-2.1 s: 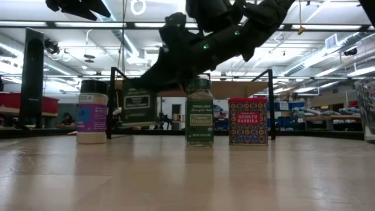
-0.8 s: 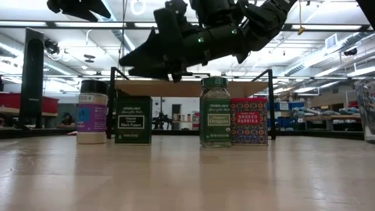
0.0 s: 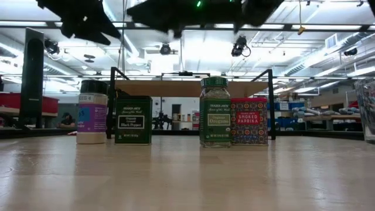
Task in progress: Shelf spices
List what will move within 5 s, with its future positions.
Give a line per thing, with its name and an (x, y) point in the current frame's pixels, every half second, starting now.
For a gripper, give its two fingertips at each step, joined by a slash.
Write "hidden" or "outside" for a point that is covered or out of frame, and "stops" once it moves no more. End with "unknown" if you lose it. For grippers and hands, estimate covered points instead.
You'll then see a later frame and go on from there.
robot's left gripper: (111, 44)/(121, 37) (119, 52)/(127, 43) outside outside outside outside outside outside outside outside (196, 17)/outside
robot's right gripper: (128, 13)/(132, 19) outside outside (171, 7)/(171, 9) (158, 12)/(158, 13) (160, 14)/(161, 16) outside outside outside outside outside

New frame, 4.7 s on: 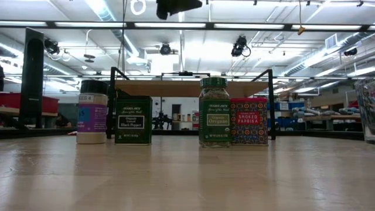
robot's left gripper: (201, 2)/outside (191, 27)/(200, 11) (179, 35)/(187, 19) (179, 34)/(187, 19) (179, 36)/(187, 20) (170, 2)/outside outside (137, 18)/(138, 8) (141, 56)/(138, 54) (162, 48)/(159, 40) (138, 72)/(128, 64)
robot's right gripper: outside outside outside outside outside (261, 35)/(260, 36) (217, 35)/(217, 36) (203, 4)/(204, 5) outside outside outside

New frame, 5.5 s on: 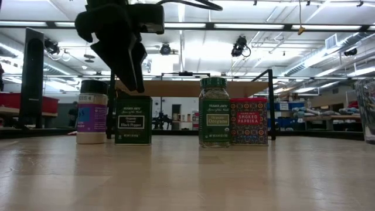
green black pepper tin: (134, 120) (134, 120) (134, 120) (145, 75) (153, 42) (146, 61) (146, 71) (144, 74) stops
robot's left gripper: (143, 92)/(135, 90) (140, 115)/(132, 116) (139, 114)/(136, 115) (155, 56)/(152, 54) (155, 43)/(153, 42) (149, 61)/(147, 60) (145, 75)/(144, 74) (146, 78)/(144, 77) (145, 78)/(144, 77) (150, 65)/(149, 63) (148, 66)/(147, 64)

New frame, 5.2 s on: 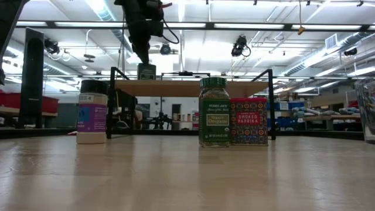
robot's left gripper: (147, 67)/(147, 63) (152, 56)/(153, 53) (156, 61)/(156, 61) (157, 59)/(157, 59) (144, 61)/(144, 61) (137, 74)/(137, 74) (136, 75)/(136, 75) (135, 75)/(135, 75) (132, 74)/(132, 74) (156, 47)/(156, 47) (163, 28)/(163, 28)

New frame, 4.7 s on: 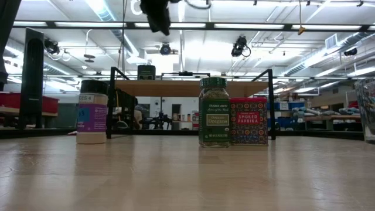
glass oregano jar with green lid: (215, 112) (215, 112) (215, 112) (215, 112) (215, 112) (213, 112) (207, 112) (199, 113) stops
red smoked paprika tin: (248, 121) (248, 121) (248, 121) (248, 121) (248, 121) (248, 121) (248, 121) (248, 121) (247, 113) (233, 87) (215, 57)
robot's left gripper: (168, 35)/(168, 35) (155, 20)/(154, 19) (201, 35)/(197, 32) (234, 40)/(236, 40) (244, 52)/(248, 50) (248, 82)/(250, 82) (247, 97)/(250, 97) (243, 114)/(246, 115) (243, 111)/(245, 111) (241, 57)/(243, 55) (211, 52)/(213, 51)

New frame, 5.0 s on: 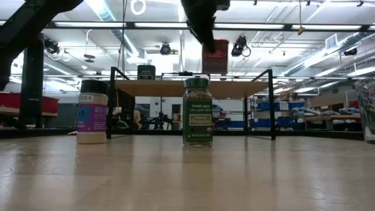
red smoked paprika tin: (215, 57) (199, 67) (188, 72) (187, 72) (198, 37) (183, 9) (168, 28) (170, 55) (172, 70) stops
robot's left gripper: (211, 52)/(213, 51) (196, 63)/(197, 63) (185, 71)/(186, 70) (182, 72)/(182, 70) (203, 43)/(206, 42) outside (169, 35)/(169, 34) (172, 60)/(172, 59) (171, 68)/(171, 66) (170, 69)/(169, 67) (170, 73)/(170, 72)

